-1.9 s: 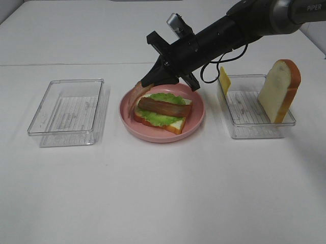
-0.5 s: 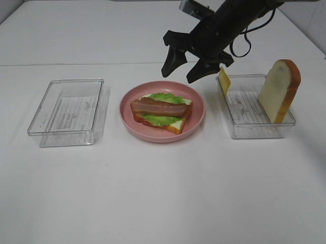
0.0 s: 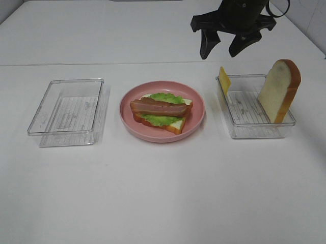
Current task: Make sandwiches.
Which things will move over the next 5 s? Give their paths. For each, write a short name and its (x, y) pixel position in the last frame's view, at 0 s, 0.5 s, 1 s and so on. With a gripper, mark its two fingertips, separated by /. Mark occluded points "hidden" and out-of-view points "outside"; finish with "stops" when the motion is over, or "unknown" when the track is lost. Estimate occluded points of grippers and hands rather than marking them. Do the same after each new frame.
yellow cheese slice: (225, 82) (225, 82) (225, 82) (218, 75) (207, 63) (190, 62) (162, 81) (149, 93) (162, 99) (164, 103) (165, 103)
black robot gripper: (203, 59)/(232, 56) (211, 67)/(239, 64) (212, 81)/(235, 80) (209, 76)/(223, 76) (203, 59)/(210, 61) (189, 55)/(191, 57) (160, 73)/(162, 76) (150, 87)/(153, 89) (172, 98)/(175, 98) (161, 95)/(191, 100) (191, 70)/(226, 71)

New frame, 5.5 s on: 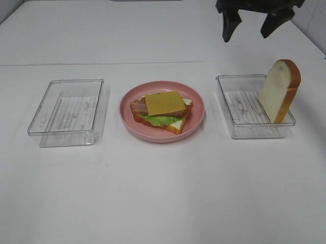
white bread slice: (279, 91) (279, 91) (279, 91) (278, 91) (277, 91) (278, 87) (251, 50) (181, 59) (163, 68) (160, 76) (157, 84)
black robot gripper: (226, 42)/(264, 38) (266, 32)/(306, 35) (269, 51)/(310, 55) (273, 65)/(304, 66) (277, 78)/(296, 75) (281, 80)/(293, 76) (259, 42)/(271, 39) (189, 50)/(202, 52) (172, 60)/(185, 64) (169, 69)/(181, 73) (165, 77)/(178, 83)

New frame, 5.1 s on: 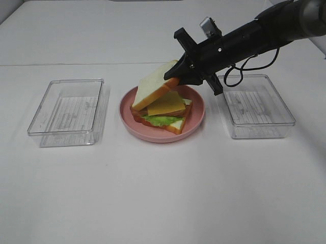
white bread slice: (156, 85) (158, 89) (161, 94) (161, 97) stops
black robot gripper: (165, 78)/(177, 84) (168, 84)/(181, 90) (165, 87)/(186, 104) (170, 93)/(197, 110) (205, 89)/(239, 97) (264, 95)/(298, 97) outside outside outside outside outside

